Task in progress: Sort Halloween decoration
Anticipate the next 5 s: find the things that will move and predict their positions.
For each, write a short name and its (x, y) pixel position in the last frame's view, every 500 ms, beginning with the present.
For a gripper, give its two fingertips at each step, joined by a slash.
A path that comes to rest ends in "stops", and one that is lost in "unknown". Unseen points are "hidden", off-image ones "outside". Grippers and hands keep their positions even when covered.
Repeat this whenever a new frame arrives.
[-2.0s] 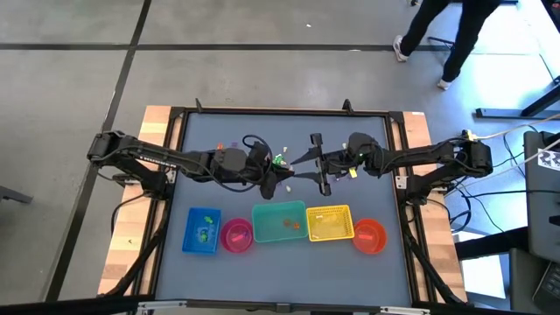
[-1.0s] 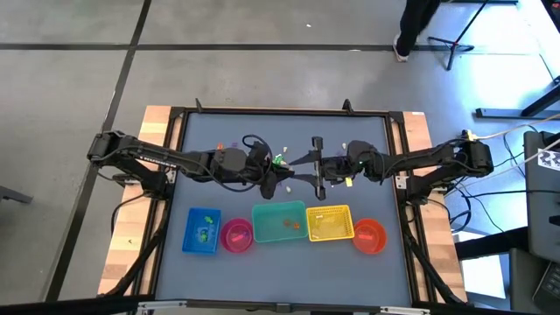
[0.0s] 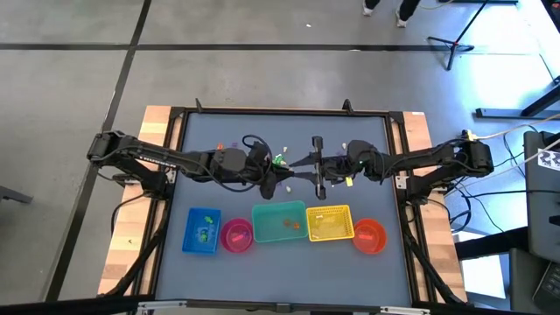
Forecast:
small white bone: (291, 168) (291, 168) (291, 168) (291, 168) (300, 174) (335, 197) (369, 219) (371, 228) (363, 231) (357, 231) (357, 231)
robot's right gripper: (290, 174)/(289, 167) (290, 174)/(289, 167) (290, 174)/(289, 167) (290, 174)/(289, 167) (295, 172)/(295, 164) (338, 205)/(336, 199) (373, 226)/(372, 221) (375, 228)/(374, 223) (371, 223)/(368, 211) (356, 193)/(357, 182) (346, 181)/(349, 171)

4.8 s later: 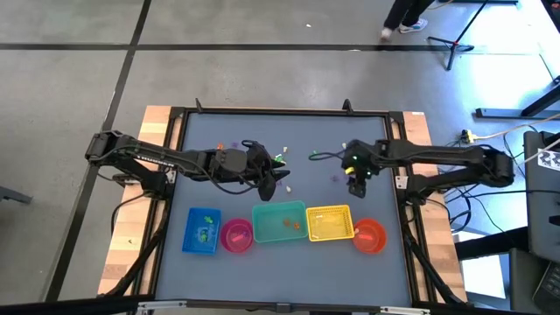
robot's left gripper: (286, 165)/(289, 172) (286, 165)/(289, 172) (286, 165)/(289, 172) (286, 166)/(289, 172) (286, 166)/(289, 172) (286, 166)/(289, 172) (286, 166)/(289, 172) (286, 166)/(289, 172) (286, 166)/(289, 172) (286, 166)/(289, 173) (273, 155)/(276, 162)
robot's right gripper: (346, 184)/(349, 174) (348, 181)/(352, 172) (347, 179)/(351, 170) (348, 181)/(351, 173) (349, 179)/(350, 176) (349, 178)/(350, 177) (348, 176)/(348, 176) (340, 173)/(340, 173) (340, 173)/(340, 173) (326, 179)/(326, 179) (297, 184)/(297, 184)

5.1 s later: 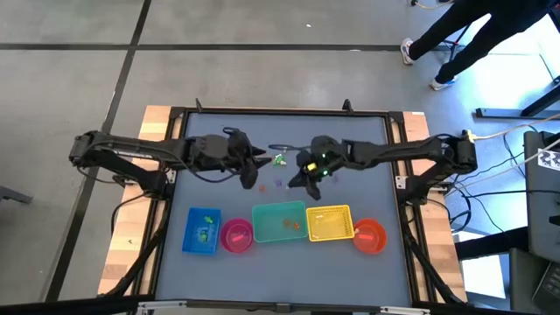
purple toy spider: (287, 186) (261, 213) (241, 227) (239, 235) (242, 242) stops
robot's left gripper: (267, 152)/(270, 159) (255, 143)/(259, 150) (254, 142)/(258, 148) (252, 143)/(257, 149) (252, 142)/(257, 148) (243, 126)/(249, 131) (227, 127)/(234, 131) (221, 136)/(228, 139) (220, 143)/(227, 146) stops
robot's right gripper: (289, 187)/(289, 187) (262, 212)/(262, 212) (239, 229)/(239, 229) (238, 232)/(236, 225) (247, 220)/(244, 212) (281, 193)/(279, 185) (300, 178)/(300, 169) stops

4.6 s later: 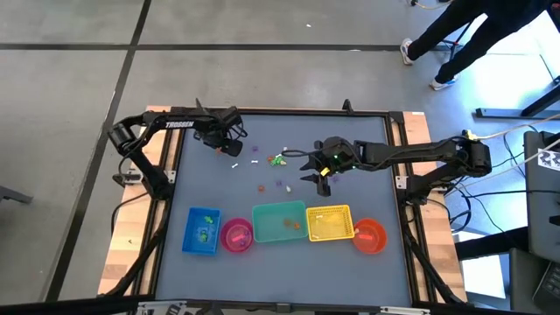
robot's left gripper: (219, 147)/(226, 149) (221, 143)/(227, 146) (219, 146)/(226, 148) (220, 148)/(225, 150) (222, 148)/(226, 150) (230, 147)/(234, 148) (229, 150)/(233, 151) (229, 151)/(232, 153) (229, 151)/(232, 152) (234, 158)/(237, 159) (246, 168)/(248, 169)

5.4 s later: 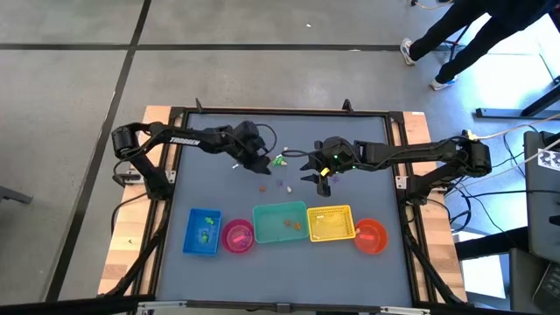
robot's left gripper: (269, 174)/(271, 175) (282, 201)/(283, 204) (280, 208)/(282, 214) (280, 204)/(283, 213) (280, 202)/(284, 210) (280, 201)/(284, 210) (280, 201)/(284, 210) (280, 201)/(284, 210) (280, 190)/(284, 198) (249, 158)/(256, 165) (237, 147)/(245, 153)
robot's right gripper: (301, 179)/(301, 170) (301, 179)/(301, 170) (301, 179)/(301, 170) (304, 158)/(307, 150) (317, 142)/(323, 137) (314, 153)/(319, 148) (314, 157)/(319, 152) (315, 156)/(317, 154) (313, 158)/(314, 157) (289, 171)/(290, 170) (258, 194)/(258, 192)

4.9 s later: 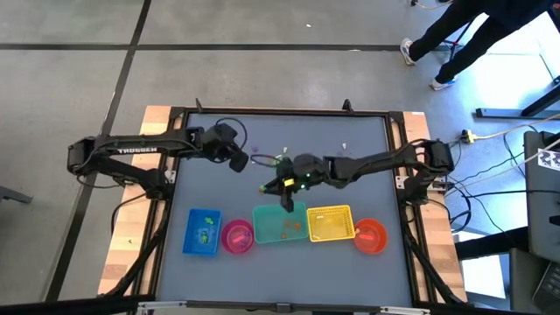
green toy figure: (262, 189) (230, 209) (212, 221) (211, 222) stops
robot's left gripper: (238, 149)/(245, 154) (237, 145)/(244, 150) (238, 147)/(245, 152) (238, 147)/(245, 152) (238, 147)/(245, 152) (238, 147)/(245, 152) (237, 147)/(245, 152) (236, 153)/(244, 159) (231, 164)/(238, 170) stops
robot's right gripper: (264, 190)/(264, 188) (231, 218)/(231, 215) (212, 225)/(212, 222) (211, 226)/(211, 223) (211, 230)/(210, 218) (221, 221)/(220, 209) (256, 215)/(252, 204) (293, 194)/(291, 182) (304, 187)/(303, 175) stops

